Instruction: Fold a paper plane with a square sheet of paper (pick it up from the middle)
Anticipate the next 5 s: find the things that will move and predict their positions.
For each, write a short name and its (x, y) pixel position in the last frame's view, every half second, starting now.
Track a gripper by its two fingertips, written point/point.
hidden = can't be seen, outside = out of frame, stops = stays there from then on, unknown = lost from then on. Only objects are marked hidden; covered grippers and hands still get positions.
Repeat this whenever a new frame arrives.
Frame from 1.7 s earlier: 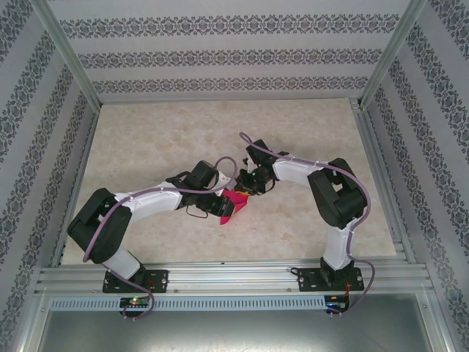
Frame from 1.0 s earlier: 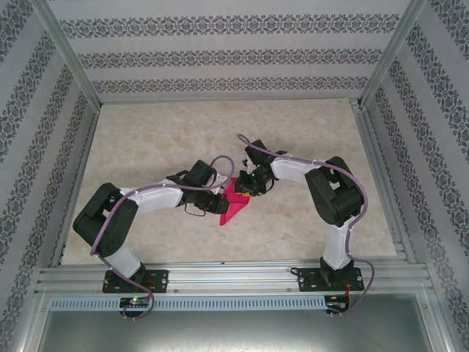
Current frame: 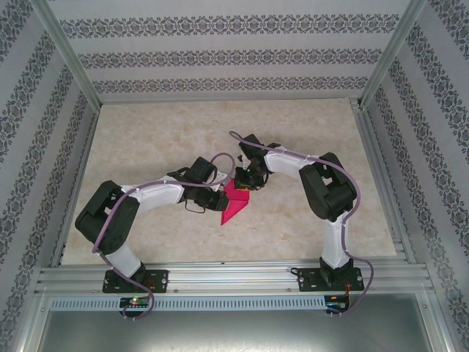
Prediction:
robot's right gripper: (238, 189)/(240, 189) (237, 189)/(240, 190) (237, 189)/(240, 190) (237, 189)/(240, 190) (237, 190)/(240, 190) (237, 190)/(240, 190) (237, 188)/(240, 189) (245, 186)/(245, 187) (226, 214)/(226, 214) (224, 218)/(224, 218) (224, 220)/(224, 220)

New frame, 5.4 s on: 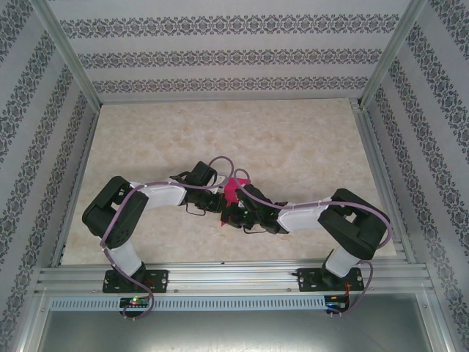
robot's right gripper: (221, 218)/(222, 219) (220, 223)/(220, 223) (226, 214)/(226, 214) (227, 217)/(227, 217) (232, 202)/(232, 203) (234, 207)/(234, 207) (236, 203)/(237, 203) (240, 204)/(240, 204) (242, 195)/(242, 196) (243, 202)/(244, 202) (240, 195)/(241, 196)

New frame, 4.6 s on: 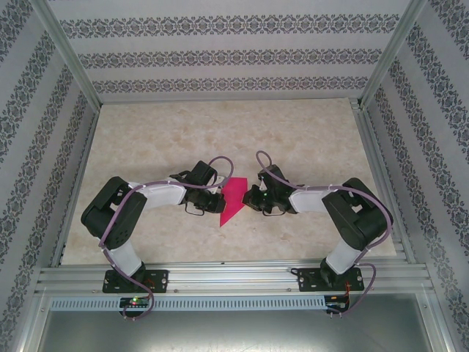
robot's left gripper: (222, 209)/(223, 209) (221, 209)/(222, 210) (221, 209)/(222, 210) (220, 210)/(222, 210) (213, 195)/(218, 195) (232, 211)/(234, 211) (230, 220)/(232, 219) (227, 221)/(229, 221) (226, 222)/(228, 221) (224, 219)/(225, 219) (222, 220)/(224, 219)
robot's right gripper: (244, 202)/(244, 202) (240, 199)/(241, 199) (239, 196)/(240, 196) (237, 204)/(237, 204) (237, 203)/(237, 203) (237, 203)/(237, 203) (237, 203)/(238, 203) (237, 203)/(238, 203) (237, 203)/(238, 203) (237, 203)/(238, 203) (231, 200)/(232, 201)

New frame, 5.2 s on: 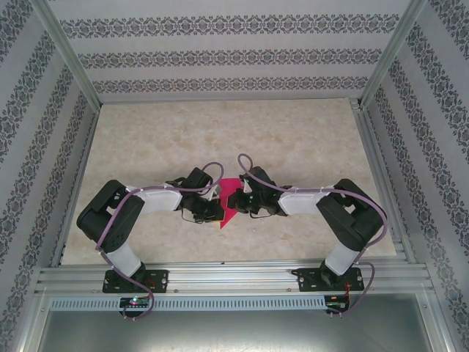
robot's left gripper: (222, 220)/(223, 219) (222, 219)/(222, 219) (220, 218)/(221, 218) (220, 218)/(221, 218) (220, 211)/(221, 211) (233, 211)/(234, 210) (231, 215)/(232, 215) (226, 218)/(228, 217) (220, 225)/(222, 225) (216, 219)/(220, 218) (220, 217)/(222, 216)
robot's right gripper: (228, 205)/(229, 205) (233, 205)/(233, 205) (242, 197)/(243, 197) (232, 202)/(233, 202) stops

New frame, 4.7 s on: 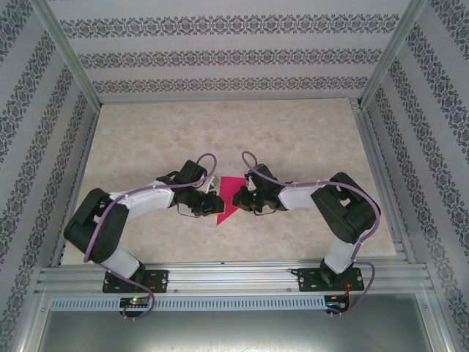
robot's left gripper: (222, 212)/(225, 212) (219, 215)/(221, 215) (219, 215)/(221, 215) (216, 218)/(218, 218) (221, 199)/(223, 198) (217, 204)/(219, 204) (208, 211)/(220, 212) (216, 212)/(231, 218) (215, 209)/(229, 215) (214, 212)/(223, 216) (214, 211)/(222, 214)
robot's right gripper: (234, 204)/(235, 204) (231, 201)/(233, 201) (230, 207)/(231, 207) (249, 190)/(251, 191) (241, 189)/(249, 194) (232, 198)/(240, 203) (225, 195)/(231, 198) (228, 189)/(234, 193) (231, 187)/(234, 189) stops

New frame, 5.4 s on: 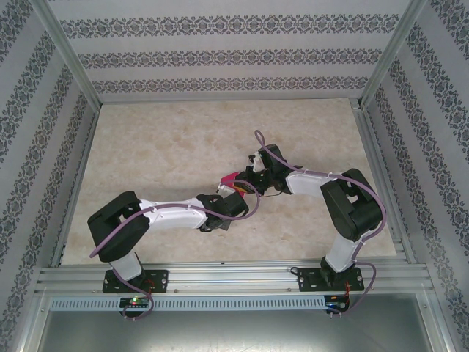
robot's left gripper: (213, 211)/(222, 215) (215, 213)/(219, 214) (218, 215)/(219, 216) (221, 214)/(223, 214) (223, 214)/(224, 214) (222, 216)/(225, 215) (222, 211)/(225, 211) (220, 216)/(225, 215) stops
robot's right gripper: (233, 185)/(234, 186) (233, 185)/(234, 186) (234, 184)/(238, 187) (242, 181)/(246, 184) (228, 195)/(229, 196) stops

